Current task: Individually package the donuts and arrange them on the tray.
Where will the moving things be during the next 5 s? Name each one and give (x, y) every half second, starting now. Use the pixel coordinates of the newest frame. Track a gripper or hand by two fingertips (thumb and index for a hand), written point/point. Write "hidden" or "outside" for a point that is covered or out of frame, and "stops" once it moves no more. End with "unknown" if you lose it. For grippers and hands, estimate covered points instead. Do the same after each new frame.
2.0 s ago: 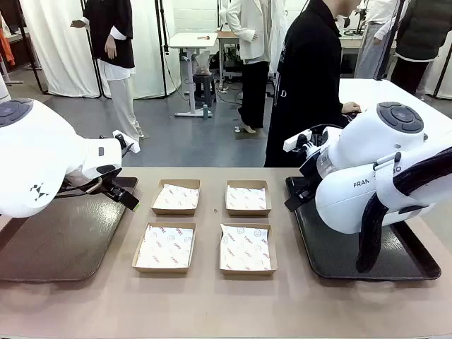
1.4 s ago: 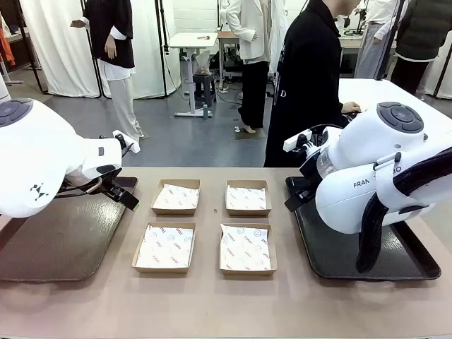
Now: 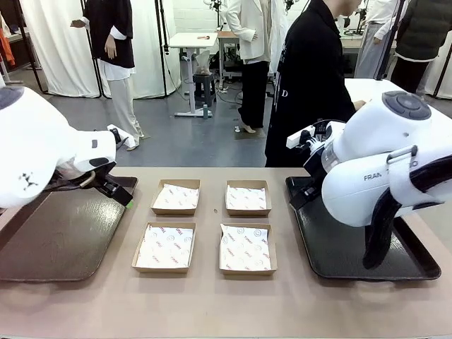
small black serving tray: hidden hidden hidden (388, 126) (388, 126) (382, 126) (368, 126) (347, 124) (327, 127) (286, 130) (251, 135)
purple donut with white drizzle: hidden hidden hidden hidden (391, 118) (387, 118) (377, 118) (363, 118) (345, 123) (304, 129) (268, 137)
chocolate donut with sprinkles: hidden hidden hidden hidden (401, 128) (396, 128) (379, 127) (356, 126) (328, 128) (278, 130) (236, 134)
red glazed donut: hidden hidden hidden (376, 127) (376, 127) (370, 127) (353, 124) (330, 120) (306, 119) (266, 119) (235, 121)
yellow donut with sprinkles: hidden hidden hidden (367, 118) (367, 118) (362, 117) (352, 116) (338, 113) (323, 115) (290, 118) (265, 124)
hand on the left: outside outside outside outside (412, 136)/(408, 143) (401, 136)/(397, 143) (375, 134)/(371, 141) (340, 131)/(337, 137) (305, 127)/(300, 133) (251, 125)/(246, 131) (210, 126)/(204, 130)
hand on the right: (360, 108)/(367, 106) (362, 108)/(369, 107) (362, 108)/(369, 107) (363, 109)/(369, 109) (363, 109)/(369, 109) (360, 110)/(367, 110) (356, 109)/(362, 110) (350, 108)/(356, 109) (344, 113)/(350, 114) (316, 121)/(322, 123) (292, 132)/(299, 136)
robot's left gripper: (129, 206)/(106, 191) (99, 207)/(78, 189) (86, 208)/(66, 189) (90, 200)/(71, 191) (56, 152)/(56, 175) (10, 153)/(17, 184) (0, 159)/(6, 190) stops
robot's right gripper: (318, 190)/(295, 207) (347, 196)/(323, 215) (362, 201)/(340, 222) (360, 207)/(338, 219) (392, 209)/(391, 195) (429, 217)/(432, 196) (440, 219)/(445, 197) stops

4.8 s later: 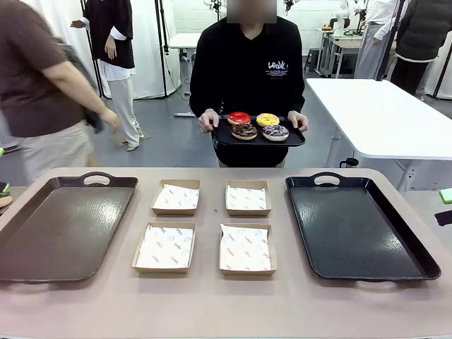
small black serving tray: (258, 131) (241, 141) (218, 148) (205, 151) (204, 153) (208, 150) (214, 145) (220, 142) (224, 139) stops
purple donut with white drizzle: (275, 133) (256, 145) (235, 153) (225, 155) (224, 157) (228, 154) (234, 149) (239, 145) (243, 142) (243, 139) (243, 138)
chocolate donut with sprinkles: (244, 131) (223, 138) (198, 146) (186, 152) (185, 154) (189, 151) (195, 146) (201, 143) (206, 140) stops
red glazed donut: (239, 119) (230, 125) (207, 131) (191, 134) (187, 137) (191, 135) (198, 131) (203, 128) (207, 125) stops
yellow donut with sprinkles: (268, 120) (260, 131) (240, 137) (226, 138) (223, 139) (227, 137) (232, 133) (237, 130) (241, 127) stops
hand on the left: (216, 125)/(211, 130) (200, 128)/(194, 131) (174, 134)/(168, 137) (157, 141)/(151, 145) (153, 144)/(147, 149) (158, 142)/(152, 147) (166, 137)/(160, 141) (173, 134)/(167, 138) (178, 132)/(173, 136) stops
hand on the right: (295, 126)/(302, 129) (287, 141)/(295, 146) (268, 147)/(277, 153) (255, 144)/(265, 151) (253, 145)/(263, 151) (256, 143)/(266, 149) (261, 140)/(270, 145) (264, 137)/(274, 141) (266, 136)/(276, 139) (265, 138)/(275, 139) (268, 137)/(276, 139)
robot's right gripper: (440, 221)/(443, 199) (440, 221)/(443, 199) (440, 221)/(443, 199) (440, 221)/(443, 199) (440, 221)/(443, 199) (440, 221)/(443, 199) (440, 221)/(443, 199) (440, 221)/(443, 199) (421, 205)/(413, 187) (365, 206)/(339, 199) (317, 207)/(283, 208)

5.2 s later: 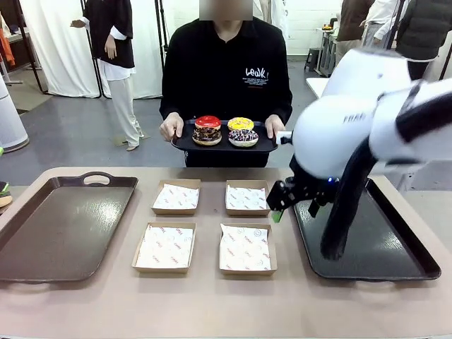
paper-lined cardboard box: (248, 249) (248, 249) (248, 249) (248, 249) (248, 249) (248, 249) (248, 249) (249, 248) (246, 231) (244, 191) (236, 167)
robot's right gripper: (312, 214)/(277, 217) (311, 227)/(277, 232) (311, 223)/(277, 228) (306, 237)/(269, 239) (293, 251)/(256, 251) (276, 249)/(263, 249) (269, 249)/(268, 249) (272, 246)/(272, 246) (272, 228)/(271, 228) (274, 179)/(274, 179) (259, 156)/(259, 156)

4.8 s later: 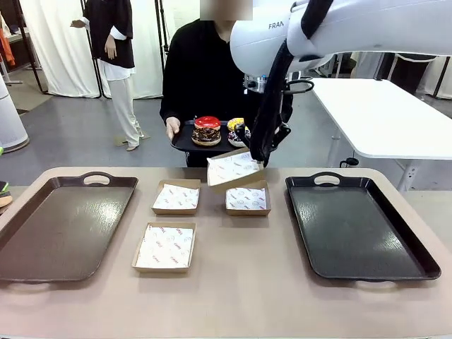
paper-lined cardboard box: (237, 169) (236, 166) (235, 162) (234, 160) (234, 160) (234, 161) (234, 161) (234, 161) (234, 162) (234, 162) (279, 178)
small black serving tray: (224, 137) (222, 137) (220, 138) (219, 138) (218, 139) (216, 139) (213, 140) (209, 140) (206, 141) stops
purple donut with white drizzle: (243, 138) (241, 139) (239, 139) (237, 139) (221, 122) (228, 148) (231, 156) (232, 157) (232, 158) (232, 158) (275, 175)
chocolate donut with sprinkles: (206, 137) (204, 137) (202, 138) (200, 138) (200, 140) (198, 139) (195, 140) (192, 140) (189, 141) stops
red glazed donut: (207, 124) (206, 124) (205, 124) (204, 125) (203, 126) (202, 126) (198, 127) (195, 127) (191, 128) stops
yellow donut with sprinkles: (240, 126) (239, 126) (237, 126) (236, 126) (236, 128) hidden hidden hidden (225, 129) stops
hand on the left: (177, 132)/(172, 138) (176, 133)/(171, 139) (174, 133)/(169, 139) (173, 134)/(168, 140) (172, 135)/(167, 141) (170, 134)/(165, 141) (167, 135)/(162, 141) (163, 135)/(158, 141) (160, 136)/(155, 142) stops
hand on the right: outside outside outside (234, 133)/(227, 140) (222, 119)/(211, 121) (215, 143)/(217, 150) outside outside outside outside outside
robot's left gripper: outside/(6, 190) outside/(5, 190) outside/(5, 190) outside/(5, 190) outside/(5, 190) outside/(5, 190) outside/(5, 190) outside/(5, 190) outside/(5, 190) outside/(6, 190) (12, 152)/(10, 179)
robot's right gripper: (262, 163)/(261, 163) (260, 152)/(260, 152) (260, 153)/(259, 153) (260, 153)/(259, 153) (260, 153)/(259, 153) (260, 153)/(259, 153) (260, 153)/(260, 153) (260, 153)/(259, 153) (260, 153)/(259, 153) (260, 153)/(259, 153) (291, 156)/(290, 157)

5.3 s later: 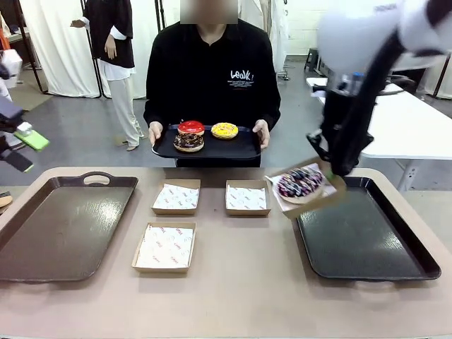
paper-lined cardboard box: (306, 187) (339, 203) (345, 215) (348, 218) (347, 218) (347, 218) (348, 218) (353, 223) (362, 233) (361, 237) (358, 237)
small black serving tray: (207, 142) (222, 138) (225, 136) (215, 135) (212, 135) (210, 134) (211, 133) (213, 133) stops
purple donut with white drizzle: (300, 185) (332, 203) (338, 214) (341, 217) (340, 217) (340, 217) (341, 217) (346, 223) (355, 233) (354, 237) (352, 237)
chocolate donut with sprinkles: (189, 143) (203, 138) (207, 135) (198, 135) (195, 135) (193, 134) (194, 133) (195, 133) stops
red glazed donut: (191, 129) (205, 124) (209, 122) (200, 121) (197, 121) (196, 121) (196, 120) stops
yellow donut with sprinkles: (225, 131) (238, 127) (242, 125) (232, 124) (229, 123) (227, 123) (228, 122) (229, 122) stops
hand on the left: (158, 137)/(153, 144) (174, 132)/(169, 138) (178, 129)/(173, 135) (169, 129)/(164, 134) (166, 129)/(161, 135) (164, 129)/(159, 135) (164, 128)/(159, 134) (166, 127)/(161, 134) stops
hand on the right: (254, 131)/(263, 145) (269, 128)/(275, 143) (272, 125)/(278, 141) (262, 123)/(268, 140) (258, 122)/(265, 139) (256, 122)/(264, 139) (257, 121)/(265, 138) (258, 120)/(266, 137) stops
robot's left gripper: (44, 152)/(31, 171) (88, 180)/(63, 181) (117, 211)/(88, 203) (134, 230)/(103, 215) (148, 228)/(114, 221) (150, 228)/(115, 222) (150, 228)/(115, 222) (148, 233)/(110, 229) (151, 244)/(112, 242) (159, 252)/(122, 249) (159, 255)/(123, 252)
robot's right gripper: (334, 176)/(333, 176) (367, 197)/(366, 196) (370, 207)/(369, 207) (372, 210)/(372, 210) (371, 210)/(371, 210) (371, 210)/(371, 210) (371, 210)/(371, 210) (379, 216)/(379, 216) (388, 228)/(388, 228) (388, 233)/(387, 232) (383, 233)/(383, 233)

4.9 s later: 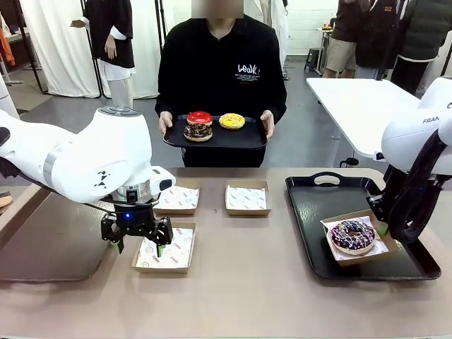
paper-lined cardboard box: (165, 247) (165, 247) (165, 247) (165, 247) (165, 247) (169, 247) (169, 242) (165, 196) (165, 171) (169, 166) (170, 165)
hand on the right: (261, 118)/(269, 136) (261, 118)/(269, 136) (261, 119)/(269, 136) (261, 119)/(269, 137) (261, 119)/(269, 137) (261, 119)/(268, 138) (260, 119)/(268, 138) (260, 118)/(268, 136) (261, 118)/(268, 135) (255, 123)/(261, 136) (214, 129)/(214, 130)
robot's left gripper: (159, 255)/(123, 252) (165, 247)/(130, 245) (165, 245)/(130, 244) (159, 245)/(138, 244) (149, 246)/(148, 246) (148, 246)/(147, 246) (147, 236)/(147, 236) (141, 187)/(141, 187) (142, 165)/(142, 165) (147, 160)/(147, 160) (149, 160)/(149, 160)
robot's right gripper: (385, 233)/(384, 233) (379, 232)/(379, 232) (377, 232)/(377, 232) (384, 232)/(370, 230) (388, 233)/(365, 230) (397, 231)/(360, 226) (389, 223)/(356, 209) (428, 206)/(412, 176) outside outside outside

